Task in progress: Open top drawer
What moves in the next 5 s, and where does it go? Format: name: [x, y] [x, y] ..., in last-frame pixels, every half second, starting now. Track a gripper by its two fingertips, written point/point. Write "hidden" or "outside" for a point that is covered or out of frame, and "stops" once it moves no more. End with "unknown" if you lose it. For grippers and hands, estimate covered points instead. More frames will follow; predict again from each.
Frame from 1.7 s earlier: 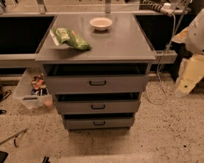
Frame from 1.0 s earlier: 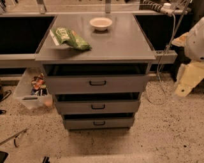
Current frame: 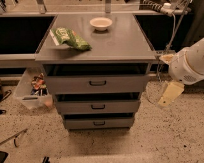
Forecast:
robot gripper: [160, 58]/[159, 107] [152, 62]/[152, 108] [144, 66]/[145, 110] [132, 74]/[134, 114] [129, 77]/[129, 115] [128, 76]/[126, 113] [124, 74]/[121, 109] [119, 72]/[117, 105] [115, 69]/[113, 101] [114, 70]/[113, 103] [114, 72]/[113, 105]

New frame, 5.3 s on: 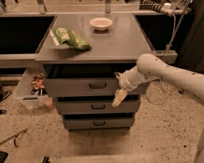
gray drawer with black handle: [97, 66] [97, 66] [97, 69] [97, 74] [97, 74] [97, 75] [97, 75] [97, 76] [97, 77] [97, 79] [97, 81]
robot gripper: [114, 73]/[114, 106] [115, 74]/[114, 108] [115, 78]/[115, 113] [117, 84]/[116, 123] [116, 84]/[116, 123] [117, 85]/[116, 124] [117, 86]/[116, 125] [117, 87]/[116, 126] [117, 88]/[116, 128] [118, 90]/[115, 130] [118, 93]/[116, 134]

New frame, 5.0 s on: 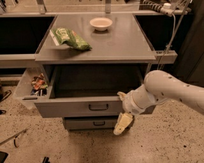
gray drawer with black handle: [97, 81] [97, 82] [97, 84] [97, 87] [96, 91] [97, 94] [97, 98] [97, 102] [97, 102] [96, 105] [96, 111]
robot gripper: [118, 93]/[116, 134] [118, 94]/[117, 134] [119, 96]/[117, 137] [119, 99]/[117, 141] [119, 105]/[118, 149] [120, 110]/[119, 157] [121, 115]/[121, 162] [122, 120]/[123, 162] [121, 121]/[122, 162] [121, 125]/[123, 162] [119, 134]/[123, 162]

